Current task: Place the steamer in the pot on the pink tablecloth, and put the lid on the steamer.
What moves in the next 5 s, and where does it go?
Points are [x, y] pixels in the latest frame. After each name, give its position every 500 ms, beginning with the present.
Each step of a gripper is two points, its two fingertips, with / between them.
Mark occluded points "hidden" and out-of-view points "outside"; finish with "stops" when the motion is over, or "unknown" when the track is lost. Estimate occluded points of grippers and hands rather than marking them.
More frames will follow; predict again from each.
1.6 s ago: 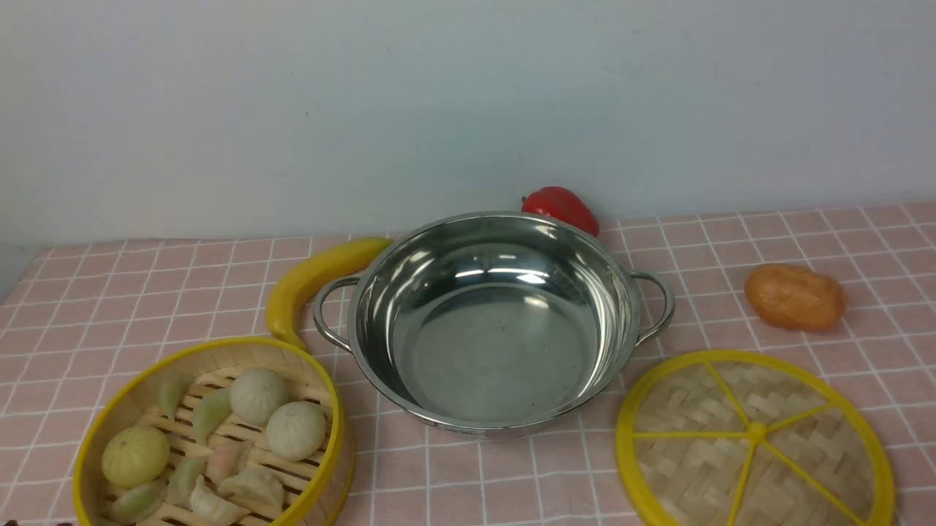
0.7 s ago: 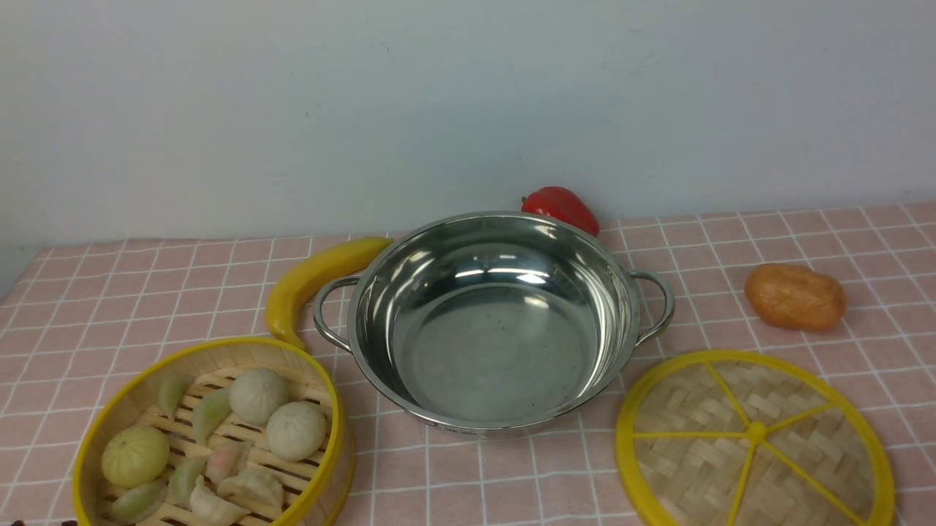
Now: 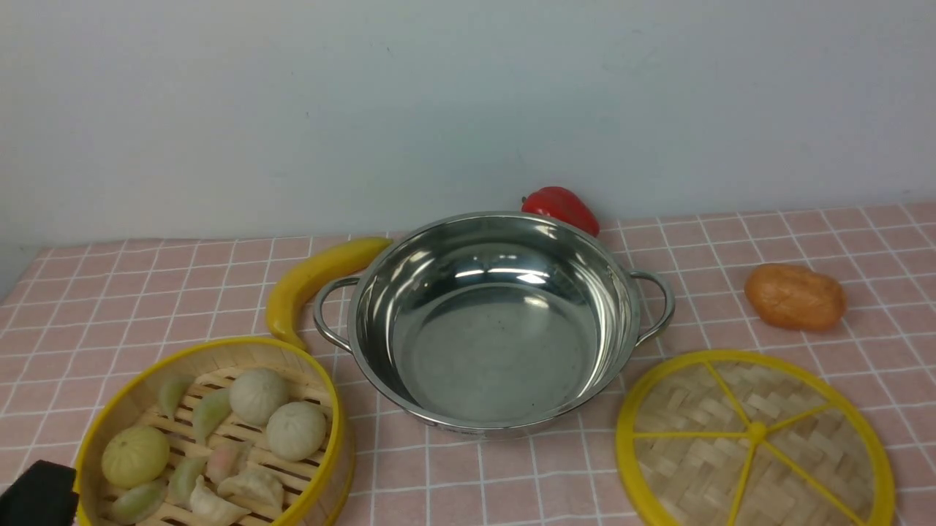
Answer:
bamboo steamer with dumplings: [214, 454] [214, 454] [214, 454] [214, 454] [214, 454] [208, 458] [199, 464] [193, 365] [333, 271] [466, 286] [484, 311]
robot's left gripper: [50, 494]/[46, 473] outside [27, 296]/[71, 295] outside/[38, 459] [52, 471]/[89, 459] [79, 505]/[113, 493] [93, 503]/[100, 501] outside [239, 223]/[245, 223] [372, 268]/[378, 269] [387, 298]/[392, 298]

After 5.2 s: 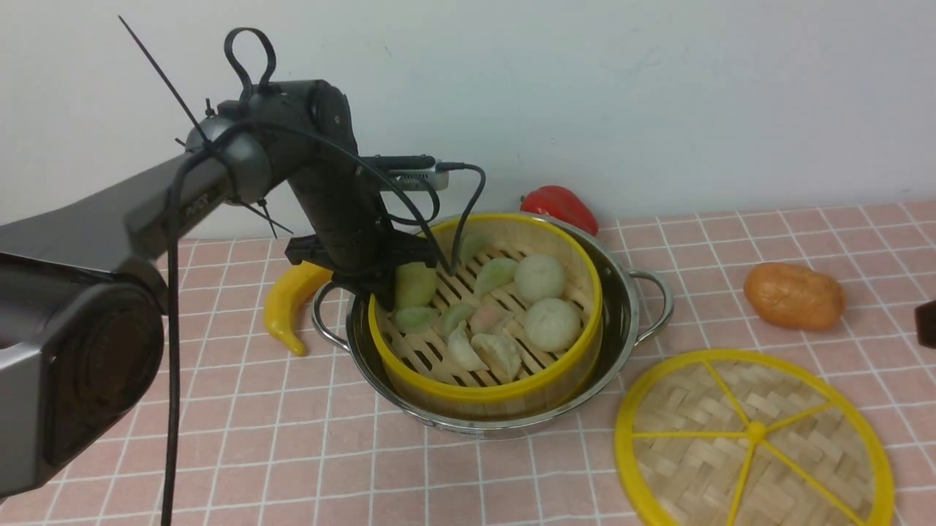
woven lid with yellow rim: [755, 453] [755, 453] [755, 453] [755, 453] [755, 453] [754, 453] [755, 455] [789, 446] [666, 319] [533, 269] [506, 289]
robot's left gripper: [388, 303]/[393, 304] [383, 293]/[410, 294] [344, 55]/[394, 55] outside outside [63, 373]/[64, 373] [74, 373]/[74, 373] stops
robot's right gripper: outside outside [840, 276]/[866, 280] [697, 386]/[727, 377] [742, 399]/[772, 389] [733, 414]/[762, 407] [731, 438]/[759, 430] [779, 440]/[797, 433] [689, 234]/[708, 228] [508, 243]/[523, 238] [498, 258]/[513, 253]

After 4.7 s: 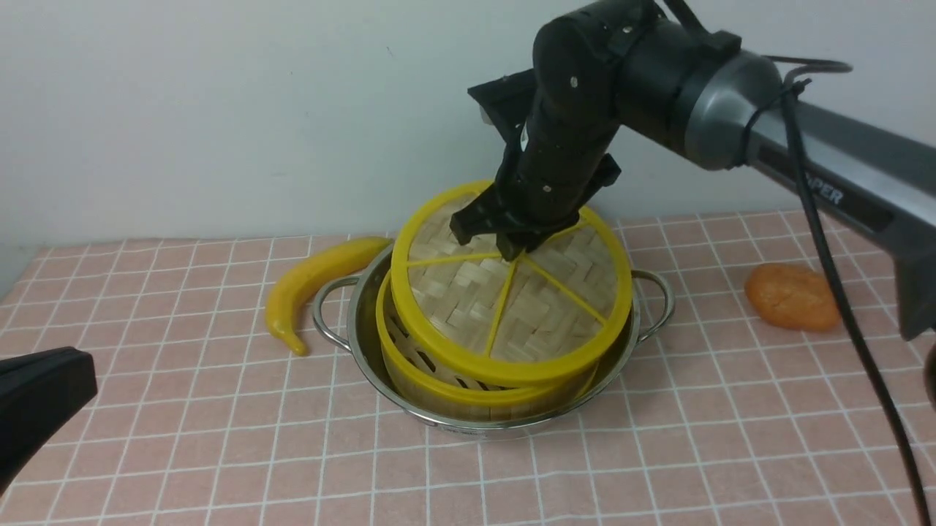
woven lid with yellow rim: [512, 283] [503, 292] [494, 301] [488, 295] [491, 307] stops
robot's left gripper: [74, 373]/[77, 374] [73, 373]/[77, 375] [73, 373]/[77, 375] [73, 373]/[77, 375] [72, 373]/[76, 374] [68, 372]/[73, 374] [68, 372]/[72, 374] [69, 375]/[73, 377] [44, 335]/[50, 338] [13, 301]/[24, 305] [8, 299]/[27, 306]
robot's right gripper: [508, 249]/[523, 244] [489, 270]/[504, 264] [482, 274]/[496, 267] [481, 261]/[495, 254] [478, 268]/[491, 261] [477, 268]/[491, 261] [474, 270]/[488, 263] [470, 272]/[490, 263] [478, 70]/[526, 51] outside [818, 272]/[818, 272]

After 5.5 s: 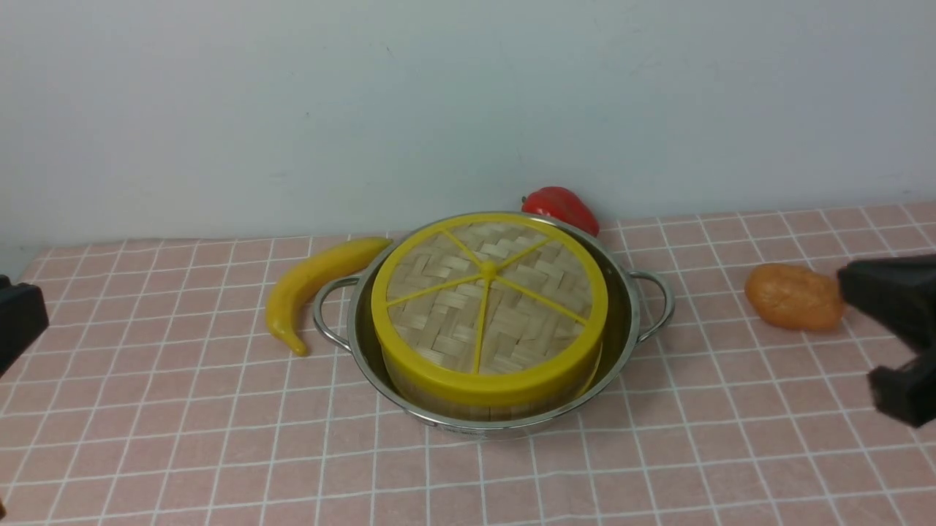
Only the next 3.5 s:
robot's left gripper: [6, 299]/[27, 306] [3, 297]/[28, 307] [0, 297]/[30, 308] outside/[12, 316] outside outside stops
robot's right gripper: [860, 277]/[866, 274] outside outside outside outside stops

